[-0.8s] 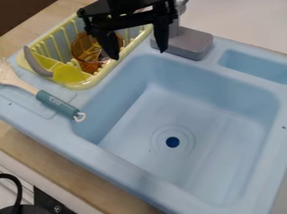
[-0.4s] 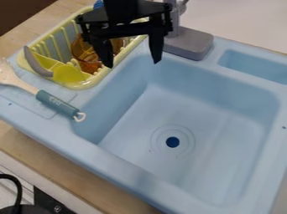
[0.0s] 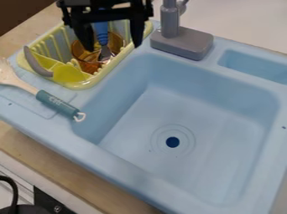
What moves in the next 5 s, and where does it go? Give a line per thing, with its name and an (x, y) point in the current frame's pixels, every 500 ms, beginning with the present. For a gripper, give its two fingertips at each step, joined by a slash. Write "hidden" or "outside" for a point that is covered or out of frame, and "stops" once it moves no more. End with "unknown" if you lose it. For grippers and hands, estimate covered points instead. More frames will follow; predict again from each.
amber transparent pot: (97, 52) (97, 52) (97, 52) (97, 52) (97, 52) (97, 52) (97, 52) (99, 52) (100, 51) (100, 46) (98, 38)
blue-handled spoon: (103, 32) (103, 32) (103, 32) (103, 32) (103, 32) (103, 32) (103, 32) (104, 32) (105, 32) (103, 29) (101, 23)
black robot gripper: (91, 51)/(137, 47) (77, 48)/(121, 42) (64, 45)/(104, 36) (54, 43)/(92, 33) (59, 47)/(96, 38) (62, 52)/(98, 43) (64, 60)/(102, 52) (69, 63)/(95, 59) (74, 62)/(85, 61) (74, 58)/(81, 55) (71, 49)/(78, 46)

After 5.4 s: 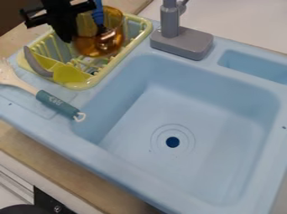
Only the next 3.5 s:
amber transparent pot: (97, 31) (101, 11) (101, 9) (125, 29) (170, 58) (214, 71) (243, 74) (255, 65)
blue-handled spoon: (99, 18) (106, 3) (107, 3) (123, 18) (160, 45) (202, 61) (229, 66) (240, 56)
black robot gripper: (68, 42)/(75, 39) (70, 22)/(77, 18) (65, 22)/(74, 19) (86, 48)/(96, 43) (130, 80)/(141, 75) (176, 94)/(187, 89) (207, 97)/(217, 92) (223, 86)/(233, 82)

